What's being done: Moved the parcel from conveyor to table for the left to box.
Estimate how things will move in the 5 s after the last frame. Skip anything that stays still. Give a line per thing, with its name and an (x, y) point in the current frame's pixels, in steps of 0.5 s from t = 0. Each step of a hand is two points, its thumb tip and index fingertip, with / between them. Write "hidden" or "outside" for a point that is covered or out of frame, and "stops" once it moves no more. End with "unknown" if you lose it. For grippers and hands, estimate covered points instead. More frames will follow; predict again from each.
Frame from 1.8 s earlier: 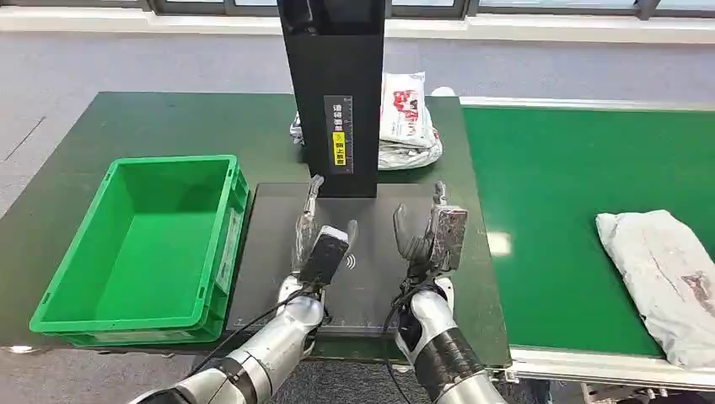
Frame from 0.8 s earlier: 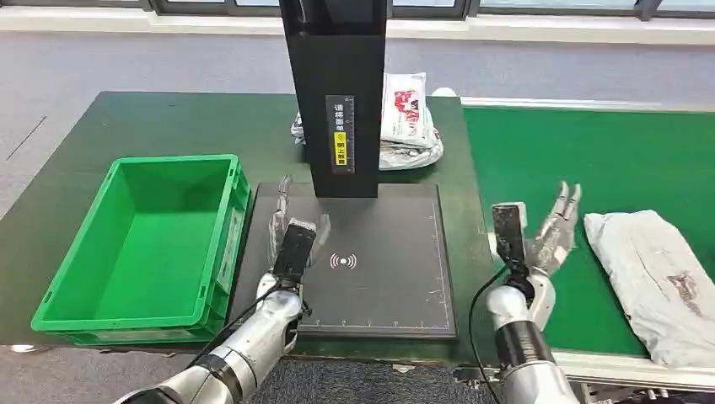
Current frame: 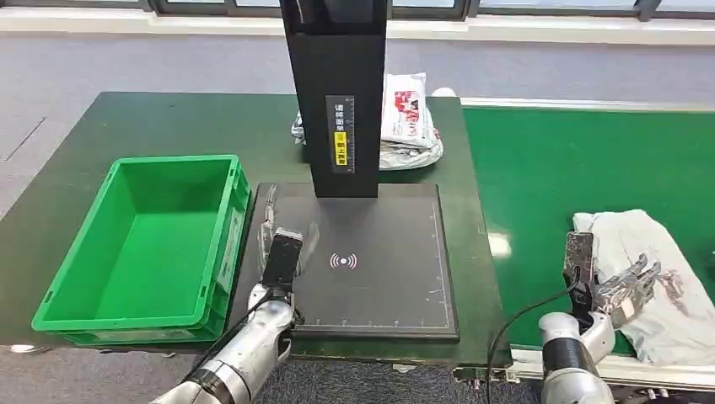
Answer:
white parcel with brown stain: (645, 285) (639, 285) (632, 285) (626, 285) (619, 283) (612, 283) (604, 282) (596, 267) (555, 246) (459, 247) (363, 248)
white parcel with red and black print: hidden (713, 261) (709, 266) (706, 267) (704, 269) (700, 271) (698, 274) (695, 277) (693, 279) stops
left robot hand: (314, 224)/(274, 186) (307, 232)/(268, 194) (304, 246)/(263, 209) (298, 251)/(255, 215) (296, 251)/(252, 215) (293, 249)/(249, 215) (289, 245)/(246, 212) (288, 245)/(244, 212) (291, 243)/(246, 209) (302, 233)/(259, 197) (314, 223)/(271, 185)
right robot hand: (598, 279)/(645, 257) (593, 281)/(637, 262) (574, 277)/(620, 257) (581, 282)/(632, 259) (588, 291)/(639, 269) (581, 307)/(629, 276) (576, 310)/(608, 297) (580, 297)/(606, 287) (547, 277)/(572, 267) (458, 276)/(480, 264) (369, 275)/(387, 262)

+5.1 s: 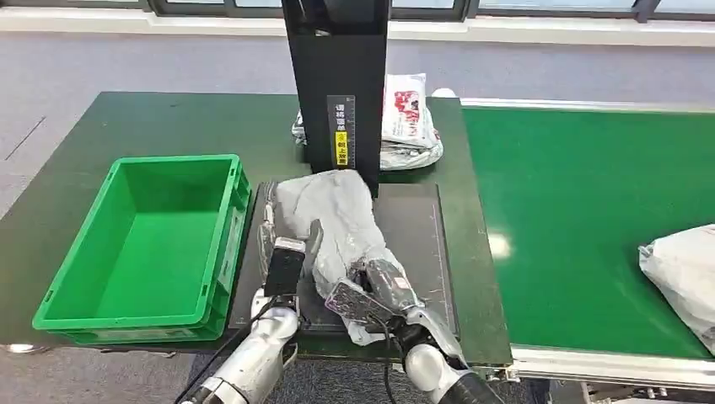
white parcel with brown stain: (344, 248) (349, 258) (354, 269) (357, 271) (374, 275) (339, 213) (274, 149) (167, 155) (134, 196) (115, 224) (118, 232)
white parcel with red and black print: (688, 282) (686, 284) (683, 286) (680, 288) (677, 295) (674, 296) (670, 294) (664, 291) (660, 292) (656, 293) (652, 293)
left robot hand: (316, 221)/(274, 183) (314, 225)/(272, 187) (312, 228)/(270, 190) (337, 258)/(312, 212) (364, 267)/(357, 245) (331, 217)/(318, 198) (267, 160)/(242, 141) (155, 149)/(122, 140) (134, 188)/(107, 174) (130, 201)/(103, 183) (153, 173)/(116, 152)
right robot hand: (351, 275)/(369, 261) (382, 259)/(400, 234) (414, 243)/(432, 207) (438, 236)/(450, 209) (456, 232)/(487, 207) (461, 238)/(502, 209) (464, 245)/(509, 213) (471, 246)/(518, 217) (477, 246)/(525, 219) (481, 250)/(529, 226) (484, 262)/(526, 238)

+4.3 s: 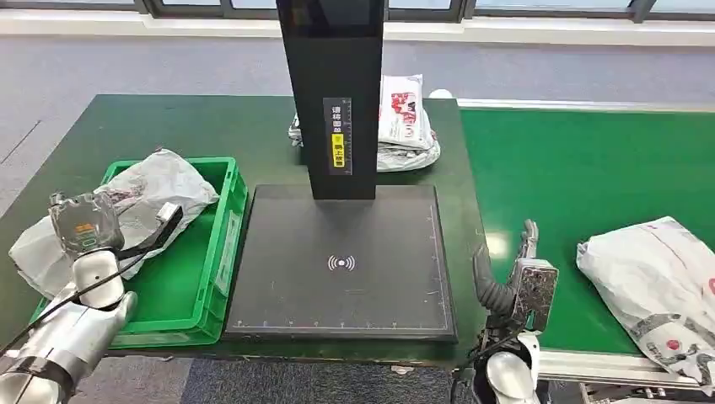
white parcel with brown stain: (114, 221) (117, 229) (120, 237) stops
white parcel with red and black print: (658, 292) (654, 293) (649, 294) (645, 294) (637, 294) (630, 291) (623, 288) (617, 285) (587, 264) (470, 212) (385, 218)
crumpled white parcel with red logo: hidden hidden hidden hidden hidden hidden hidden (713, 225) (710, 231) (708, 235) (704, 240)
left robot hand: (121, 212)/(98, 195) (144, 184)/(111, 165) (166, 156)/(124, 134) (315, 222)/(286, 176) (340, 241)/(320, 194) (334, 244)/(312, 198) (328, 248)/(305, 202) (323, 251)/(297, 205) (311, 246)/(280, 202) (298, 233)/(261, 190) (298, 227)/(261, 187)
right robot hand: (480, 246)/(530, 221) (483, 257)/(527, 233) (485, 269)/(525, 246) (549, 252)/(581, 231) (580, 279)/(627, 257) (575, 274)/(617, 257) (569, 269)/(608, 258) (564, 263)/(599, 259) (547, 234)/(577, 222) (449, 184)/(478, 157) (364, 183)/(389, 150)

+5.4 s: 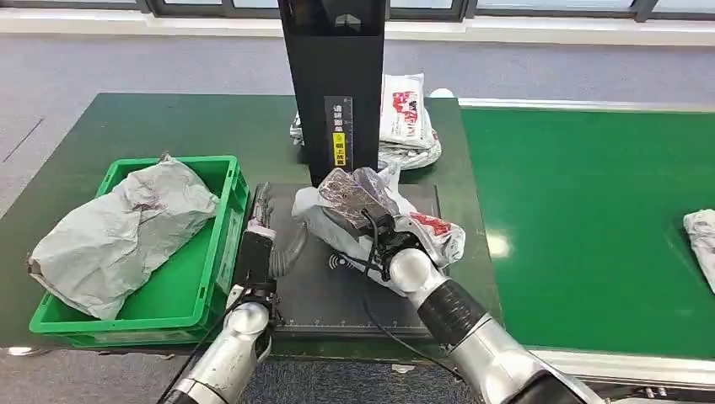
white parcel with red and black print: (377, 228) (371, 234) (365, 241) (370, 245) (381, 252) (385, 255) (343, 231) (207, 183) (110, 190) (133, 236) (156, 231)
crumpled white parcel with red logo: (703, 244) (700, 248) (698, 252) (695, 256) (692, 262) (689, 266) (687, 269) (683, 273) (681, 275) (678, 278) (675, 279)
left robot hand: (304, 222)/(267, 184) (305, 225)/(270, 186) (307, 228)/(273, 187) (328, 240)/(303, 204) (357, 256)/(347, 232) (352, 251)/(347, 233) (305, 213)/(291, 187) (179, 169)/(149, 128) (75, 180)/(35, 138) (121, 199)/(89, 158) (190, 190)/(169, 142)
right robot hand: (345, 199)/(369, 171) (360, 188)/(388, 170) (375, 177)/(408, 169) (423, 168)/(454, 154) (449, 189)/(489, 161) (446, 212)/(495, 177) (447, 221)/(497, 186) (457, 227)/(509, 195) (467, 233)/(518, 204) stops

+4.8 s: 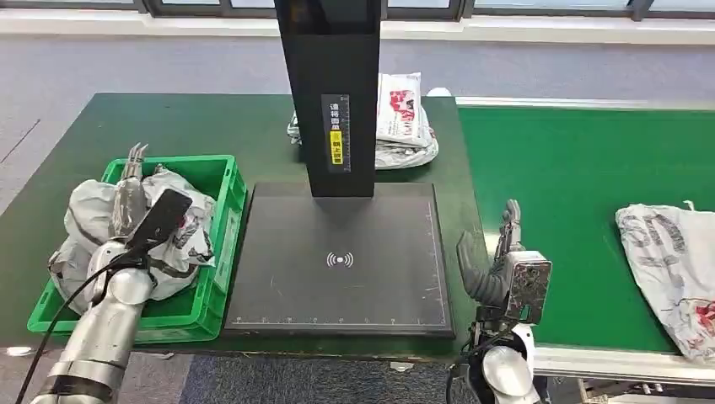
white parcel with red and black print: (140, 234) (181, 227) (196, 225) (205, 225) (205, 225) (206, 225) (206, 225) (206, 225) (208, 224) (205, 225) (201, 226)
crumpled white parcel with red logo: (676, 279) (673, 280) (670, 281) (667, 281) (663, 282) (658, 282) (654, 282) (650, 283) (648, 283) (642, 283) (633, 283)
left robot hand: (168, 189)/(144, 145) (223, 192)/(207, 138) (245, 177)/(219, 138) (280, 174)/(250, 143) (336, 201)/(310, 165) (367, 235)/(346, 193) (357, 249)/(334, 211) (334, 249)/(308, 217) (308, 252)/(278, 224) (295, 254)/(267, 234) (285, 256)/(259, 240)
right robot hand: (466, 232)/(512, 201) (473, 232)/(517, 204) (477, 222)/(517, 196) (493, 215)/(522, 193) (531, 218)/(554, 198) (570, 244)/(606, 221) (596, 279)/(638, 260) (605, 283)/(644, 263) (606, 263)/(648, 247) (604, 271)/(641, 259) (601, 281)/(633, 271)

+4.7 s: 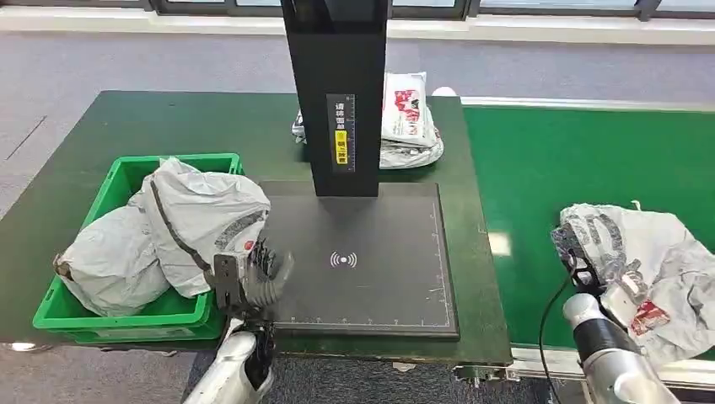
white parcel with red and black print: (203, 225) (200, 226) (197, 226) (193, 227) (191, 227) (189, 227) (187, 227) (185, 227) (184, 227) (180, 227) (176, 228)
crumpled white parcel with red logo: (639, 282) (630, 284) (620, 286) (611, 288) (580, 278) (520, 276) (500, 276) (497, 276) (495, 276) (487, 267) (476, 256)
left robot hand: (289, 254)/(263, 238) (282, 256)/(256, 241) (274, 258)/(249, 244) (267, 260)/(242, 248) (274, 255)/(248, 238) (293, 240)/(262, 214) (302, 235)/(270, 206) stops
right robot hand: (603, 275)/(638, 264) (600, 285)/(630, 276) (597, 296)/(623, 288) (593, 307)/(616, 299) (542, 259)/(564, 249) (405, 238)/(428, 224) (372, 233)/(398, 218) (397, 249)/(423, 229) (423, 265)/(449, 240) (431, 254)/(457, 231) (435, 237)/(460, 217)

